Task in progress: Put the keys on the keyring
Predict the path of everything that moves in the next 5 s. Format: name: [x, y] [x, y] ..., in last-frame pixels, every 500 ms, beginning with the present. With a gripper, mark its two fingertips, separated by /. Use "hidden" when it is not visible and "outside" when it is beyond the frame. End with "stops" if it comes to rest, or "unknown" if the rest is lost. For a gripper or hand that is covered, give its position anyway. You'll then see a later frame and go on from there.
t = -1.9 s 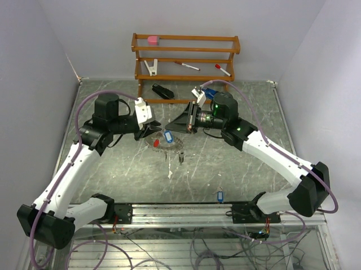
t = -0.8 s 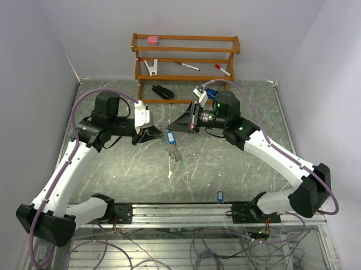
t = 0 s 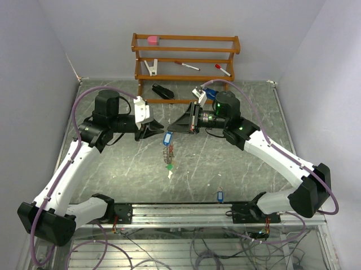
large metal keyring with tagged keys: [168, 148] [166, 148] [167, 143] [163, 145] [164, 149] [161, 149] [159, 148] [158, 148] [155, 160] stops
robot's left gripper: [163, 127]/[163, 131] [165, 131]/[165, 136] [168, 132]/[168, 132] [165, 133]/[165, 133] [162, 133]/[162, 133] [159, 133]/[159, 133] [154, 128]/[154, 131] [153, 121]/[154, 128] [148, 116]/[150, 121] [110, 108]/[119, 112] [105, 110]/[114, 113]
robot's right gripper: [168, 128]/[168, 128] [168, 128]/[168, 128] [168, 127]/[168, 128] [168, 128]/[169, 128] [163, 129]/[164, 129] [159, 129]/[159, 130] [154, 127]/[154, 128] [155, 127]/[155, 127] [166, 127]/[166, 127] [161, 139]/[166, 138] [150, 137]/[154, 135]

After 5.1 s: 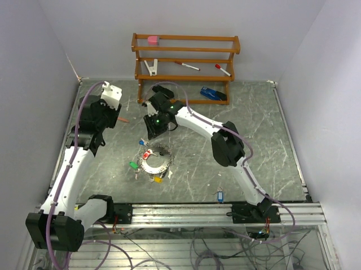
large metal keyring with tagged keys: [155, 160] [154, 160] [154, 161] [154, 153] [158, 152] [162, 154] [162, 155] [163, 158] [164, 160] [166, 157] [163, 156]
robot's left gripper: [105, 110]/[114, 114] [105, 113]/[114, 116] [104, 114]/[113, 117] [111, 111]/[120, 115] [131, 104]/[142, 113] [146, 106]/[152, 122] [157, 111]/[157, 131] [158, 127]/[154, 147] [160, 129]/[157, 143] [161, 133]/[159, 144] [161, 136]/[159, 144]
robot's right gripper: [149, 139]/[153, 138] [147, 144]/[150, 142] [146, 148]/[148, 148] [148, 143]/[149, 143] [151, 128]/[152, 128] [157, 135]/[158, 134] [158, 144]/[158, 144] [159, 145]/[159, 145] [159, 147]/[159, 147] [161, 142]/[161, 142] [161, 143]/[161, 142]

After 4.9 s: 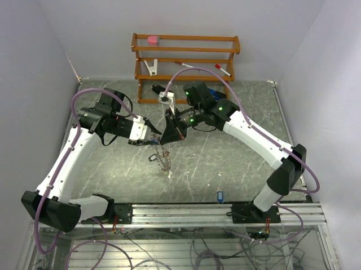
large metal keyring with tagged keys: [162, 156] [165, 156] [167, 157] [168, 152] [169, 147] [170, 144] [172, 134] [169, 127] [170, 127] stops
robot's left gripper: [162, 135]/[159, 144] [160, 142]/[160, 142] [161, 142]/[161, 142] [161, 139]/[161, 139] [162, 137]/[162, 137] [161, 128]/[161, 128] [165, 110]/[165, 113] [165, 112]/[166, 120] [165, 106]/[167, 116] [167, 111]/[167, 111] [164, 114]/[164, 114]
robot's right gripper: [160, 143]/[161, 142] [163, 143]/[163, 142] [163, 142]/[163, 142] [165, 137]/[165, 137] [165, 131]/[166, 131] [168, 130]/[169, 129] [172, 117]/[173, 116] [172, 108]/[172, 107] [170, 108]/[170, 107] stops

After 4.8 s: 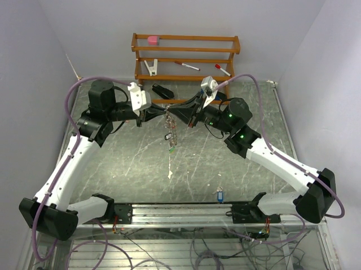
large metal keyring with tagged keys: [171, 127] [174, 126] [174, 124] [171, 124] [165, 124] [160, 124] [165, 122] [166, 123] [159, 124] [158, 125] [160, 122]
robot's left gripper: [166, 112]/[166, 112] [163, 115]/[163, 115] [162, 114]/[162, 114] [161, 113]/[161, 113] [161, 112]/[161, 112] [160, 112]/[160, 112] [161, 111]/[161, 111] [159, 111]/[159, 111] [160, 108]/[160, 108] [159, 113]/[159, 113] [161, 110]/[161, 110]
robot's right gripper: [169, 107]/[169, 106] [167, 106]/[168, 106] [164, 106]/[164, 105] [164, 105]/[165, 104] [161, 105]/[162, 104] [161, 103]/[162, 103] [162, 101]/[163, 101] [164, 105]/[164, 105] [167, 112]/[169, 111] [188, 108]/[195, 106] [194, 119]/[201, 118]

